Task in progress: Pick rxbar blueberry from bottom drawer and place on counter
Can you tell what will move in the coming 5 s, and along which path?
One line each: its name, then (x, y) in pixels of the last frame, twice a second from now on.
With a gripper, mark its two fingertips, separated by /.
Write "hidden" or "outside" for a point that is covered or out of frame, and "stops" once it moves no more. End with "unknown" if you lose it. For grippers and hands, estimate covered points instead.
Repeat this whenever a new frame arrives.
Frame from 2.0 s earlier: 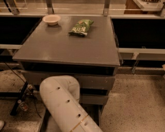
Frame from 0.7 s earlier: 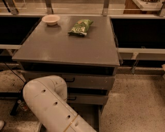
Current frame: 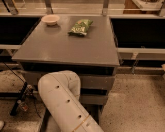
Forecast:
robot gripper: outside outside outside (69, 131)/(84, 129) (72, 131)/(87, 129) (76, 130)/(91, 128) (78, 127)/(93, 125) (81, 124)/(96, 122) (87, 121)/(102, 122) (99, 120)/(113, 124) (120, 121)/(134, 129)

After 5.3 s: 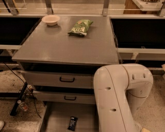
robot gripper: (134, 122)/(150, 131) (142, 120)/(158, 131) (148, 121)/(162, 131) (146, 117)/(164, 130) (156, 120)/(164, 127) (157, 118)/(164, 125) (159, 117)/(164, 123) outside outside outside outside

